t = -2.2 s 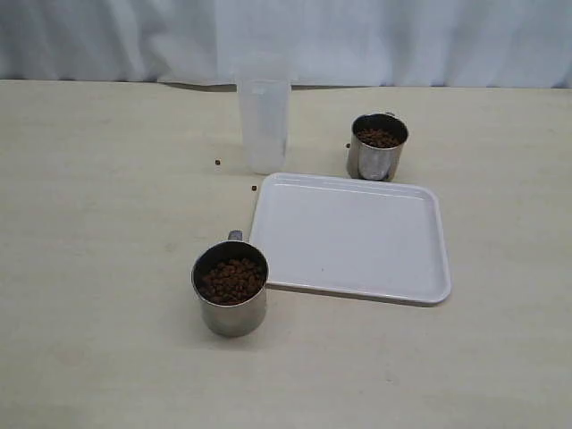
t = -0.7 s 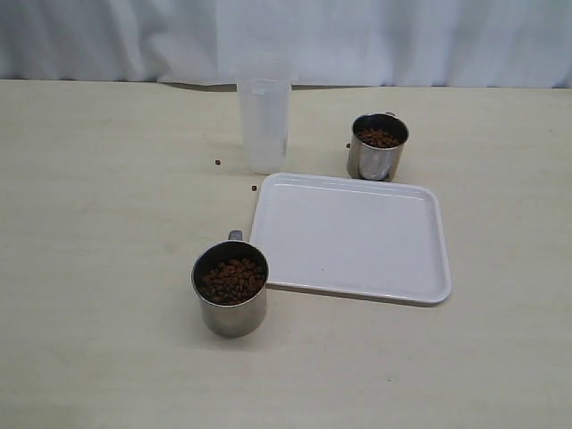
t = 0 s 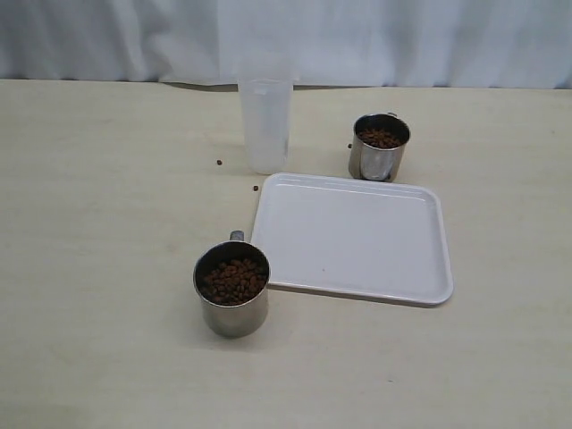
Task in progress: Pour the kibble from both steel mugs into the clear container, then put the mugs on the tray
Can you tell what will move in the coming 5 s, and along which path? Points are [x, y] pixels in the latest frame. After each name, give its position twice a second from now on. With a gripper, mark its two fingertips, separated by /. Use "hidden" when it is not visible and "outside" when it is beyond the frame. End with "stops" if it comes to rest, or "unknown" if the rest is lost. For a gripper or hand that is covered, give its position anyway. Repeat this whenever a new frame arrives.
steel mug: [377, 147] [377, 147] [377, 147] [377, 147] [376, 147] [374, 147] [374, 145] [378, 143] [386, 138] [400, 123] [415, 107]
robot's right gripper: outside [502, 141]/[506, 140] [402, 140]/[404, 138] [388, 163]/[418, 140] [390, 166]/[420, 149] [358, 162]/[386, 138] [350, 146]/[383, 129] [352, 150]/[386, 136] [359, 145]/[394, 134] [368, 142]/[400, 134] [388, 110]/[425, 104]

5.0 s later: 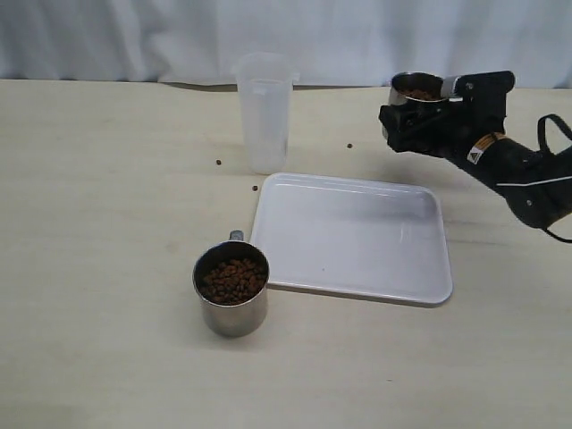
steel mug: [415, 107] [402, 92] [384, 79] [354, 74] [361, 74] [355, 90] [341, 93] [354, 103] [366, 87] [361, 53] [344, 40]
robot's right gripper: [388, 110]/[425, 104] [381, 102]/[413, 109] [341, 82]/[383, 72] [334, 83]/[379, 67] [336, 78]/[383, 66] [331, 101]/[376, 88] [308, 88]/[351, 84] [320, 108]/[364, 102] [350, 95]/[397, 84] [336, 54]/[388, 39] [313, 45]/[358, 18]

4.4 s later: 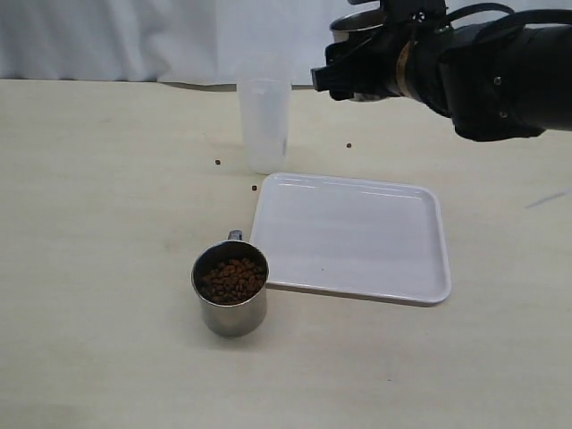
steel mug: [365, 55] [347, 42] [330, 29] [316, 28] [306, 31] [300, 34] [293, 38] [293, 35] [294, 27] stops
robot's right gripper: [336, 63]/[388, 48] [317, 42]/[365, 18] [305, 32]/outside [292, 42]/[328, 4] [292, 44]/[325, 2] [286, 39]/outside [288, 59]/[308, 11] [288, 53]/[307, 4] [289, 45]/outside stops

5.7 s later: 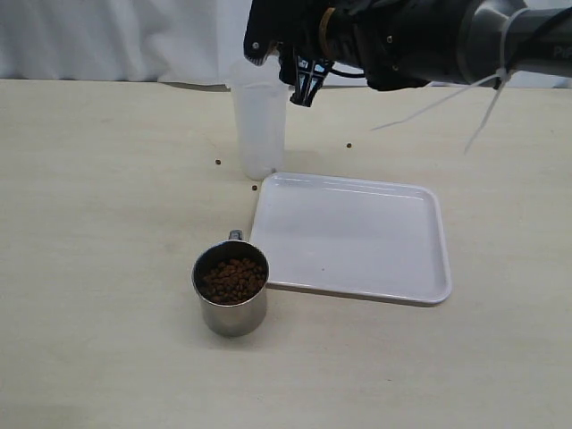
steel mug: [290, 29] [289, 28] [290, 26] [290, 22] [286, 16] [286, 16] [286, 16] [283, 13] stops
robot's right gripper: [284, 50]/outside [285, 51]/outside [297, 46]/outside [296, 42]/outside [293, 35]/outside [295, 34]/outside [297, 34]/outside [297, 34]/outside [286, 24]/outside [289, 24]/outside [291, 23]/outside

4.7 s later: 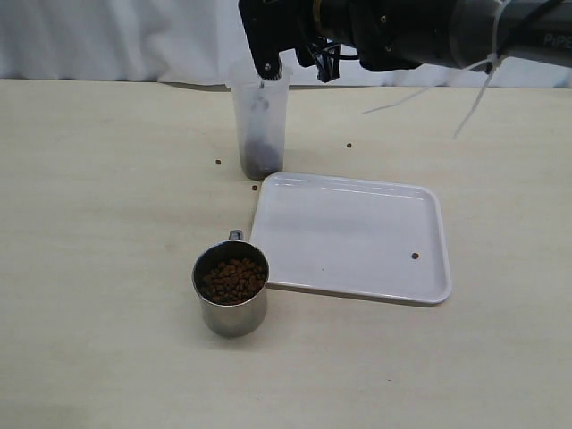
steel mug: [281, 11] [280, 12] [279, 12] [279, 13] [275, 15] [263, 19] [261, 20] [262, 21] [283, 7] [322, 20] [407, 91]
robot's right gripper: [290, 23]/outside [291, 23]/outside [294, 24]/outside [293, 28]/outside [292, 28]/outside [289, 27]/outside [279, 27]/outside [279, 30]/outside [297, 12]/outside [296, 42]/outside [398, 113]/[421, 77]

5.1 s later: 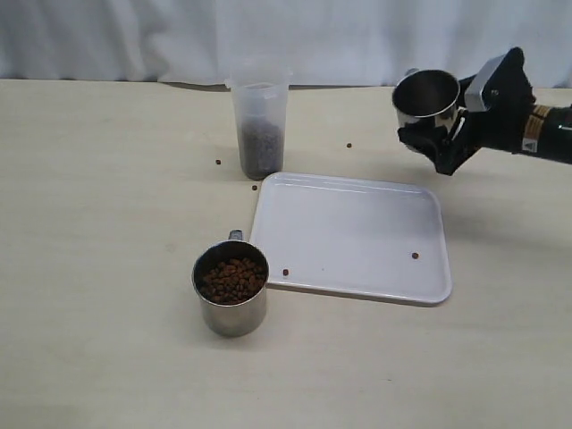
steel mug: [427, 109] [426, 131] [404, 142] [406, 147] stops
robot's right gripper: [401, 127]/[424, 95] [400, 142]/[429, 124] [380, 153]/[407, 133] [380, 135]/[412, 115] [444, 93]/[469, 87] outside outside outside outside outside outside

